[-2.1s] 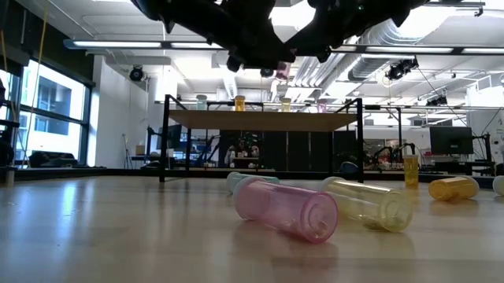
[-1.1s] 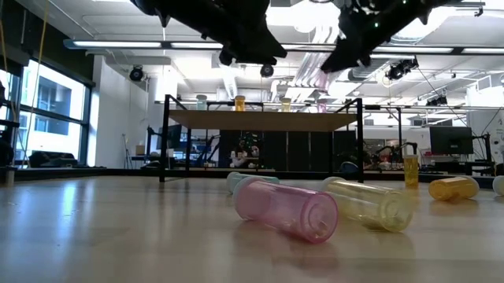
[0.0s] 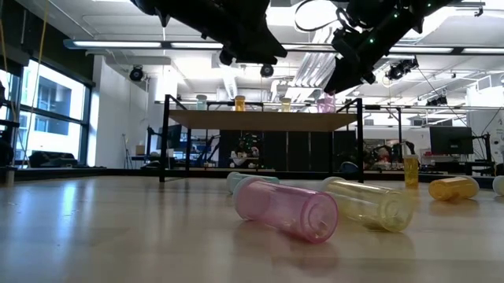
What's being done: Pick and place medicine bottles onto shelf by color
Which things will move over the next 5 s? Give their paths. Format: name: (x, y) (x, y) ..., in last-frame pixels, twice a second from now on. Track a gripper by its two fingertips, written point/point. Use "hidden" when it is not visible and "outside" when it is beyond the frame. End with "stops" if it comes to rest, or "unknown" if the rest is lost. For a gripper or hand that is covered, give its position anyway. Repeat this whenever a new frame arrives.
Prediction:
robot's left gripper: (277, 61)/(285, 55) (277, 61)/(286, 54) (277, 61)/(286, 54) (277, 61)/(286, 54) (275, 65)/(284, 59) (273, 68)/(281, 63) (266, 71)/(273, 67) (210, 73)/(213, 69) (148, 72)/(146, 68) (138, 71)/(133, 66) (136, 72)/(132, 66)
robot's right gripper: (325, 93)/(329, 95) (323, 97)/(326, 99) (324, 99)/(329, 102) (323, 95)/(329, 98) (334, 74)/(340, 79) (357, 70)/(360, 77) (388, 65)/(391, 72) (360, 62)/(362, 71) (288, 54)/(290, 67) (257, 80)/(262, 93) (253, 148)/(262, 155)

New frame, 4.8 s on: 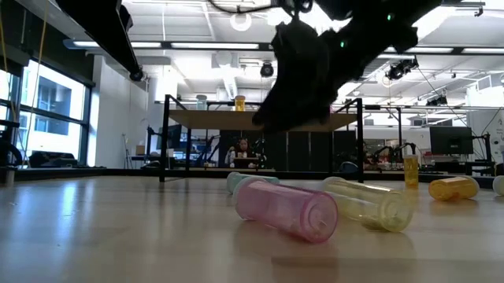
teal medicine bottle: (253, 185) (253, 185) (252, 185) (251, 185) (238, 155) (218, 60) (215, 19) (218, 8) (218, 7) (218, 7) (212, 18)
robot's left gripper: (136, 72)/(132, 66) (137, 71)/(133, 65) (137, 71)/(134, 65) (128, 74)/(122, 65) (117, 75)/(105, 63) (158, 42)/(142, 22) (205, 4)/outside (209, 10)/outside (208, 7)/outside (208, 5)/outside (202, 13)/(200, 1)
robot's right gripper: (254, 127)/(263, 136) (253, 165)/(261, 171) (259, 191)/(266, 193) (262, 193)/(266, 193) (257, 172)/(259, 175) (228, 63)/(228, 72) (231, 28)/(229, 38) (230, 15)/(229, 26) (231, 16)/(230, 27) (231, 16)/(230, 27) (240, 17)/(239, 40)

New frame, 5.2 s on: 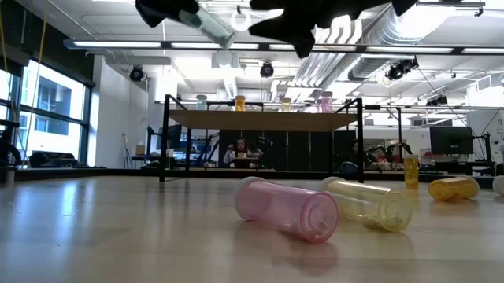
teal medicine bottle: (207, 25) (196, 45) (187, 49) (187, 59) (192, 80) (195, 92) (195, 98) stops
robot's left gripper: (200, 24)/(198, 13) (193, 41)/(193, 37) (179, 42)/(182, 39) (181, 53)/(184, 51) (188, 75)/(191, 73) (192, 88)/(194, 86) (191, 92)/(194, 91) (192, 96)/(195, 94) (193, 97)/(197, 95) (193, 97)/(197, 95) (190, 87)/(193, 85)
robot's right gripper: (252, 9)/(250, 32) (281, 27)/(281, 41) (290, 57)/(291, 67) (293, 66)/(295, 75) (295, 70)/(297, 78) stops

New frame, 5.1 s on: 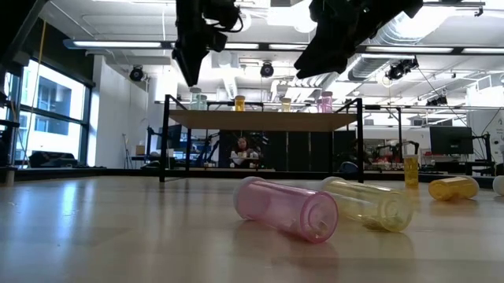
robot's left gripper: (190, 85)/(193, 84) (184, 65)/(188, 63) (194, 50)/(198, 45) (205, 62)/(209, 53) (230, 49)/(232, 37) (236, 53)/(239, 46) (235, 59)/(238, 51) (231, 66)/(235, 59) stops
robot's right gripper: (295, 70)/(297, 79) (300, 68)/(303, 77) (332, 66)/(333, 79) (370, 91)/(373, 100) (398, 106)/(407, 106) (422, 108)/(436, 102) (408, 101)/(424, 102) (392, 84)/(414, 98) (404, 73)/(424, 100) (382, 6)/(413, 46) (365, 9)/(391, 44)

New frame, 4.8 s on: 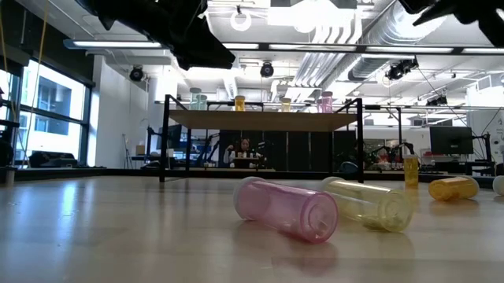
orange medicine bottle: (454, 189) (454, 189) (454, 189) (454, 189) (454, 189) (456, 188) (446, 185) (372, 152) (285, 89) (247, 44) (233, 17)
robot's left gripper: (231, 66)/(234, 60) (231, 66)/(234, 60) (229, 70)/(232, 65) (227, 74)/(229, 69) (227, 74)/(229, 69) (226, 74)/(229, 70) (223, 63)/(224, 60) (207, 57)/(204, 58) (203, 42)/(193, 44) (183, 1)/(162, 9) outside/(191, 13)
robot's right gripper: outside/(407, 26) (411, 67)/(423, 84) (417, 108)/(401, 115) (453, 172)/(421, 169) (463, 194)/(431, 186) (454, 194)/(438, 190) (447, 194)/(436, 191) (348, 146)/(349, 148) (265, 82)/(272, 93) (221, 24)/(226, 38) (219, 7)/(223, 19)

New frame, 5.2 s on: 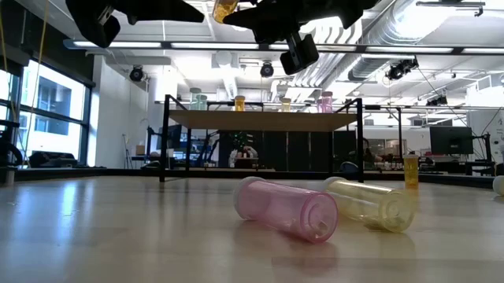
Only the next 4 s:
orange medicine bottle: (227, 5) (228, 3) (227, 2) (226, 1) (224, 0) (224, 1) (226, 7) (225, 21) (224, 33)
robot's left gripper: outside/(204, 16) outside outside outside outside outside outside/(231, 4) (229, 19)/(229, 25) (229, 34)/(232, 38)
robot's right gripper: (219, 5)/(224, 18) (221, 3)/(226, 15) (220, 2)/(226, 14) outside/(224, 10) outside/(223, 7) outside/(223, 13) (215, 8)/(221, 34) (224, 31)/(227, 53) (233, 44)/(235, 59)

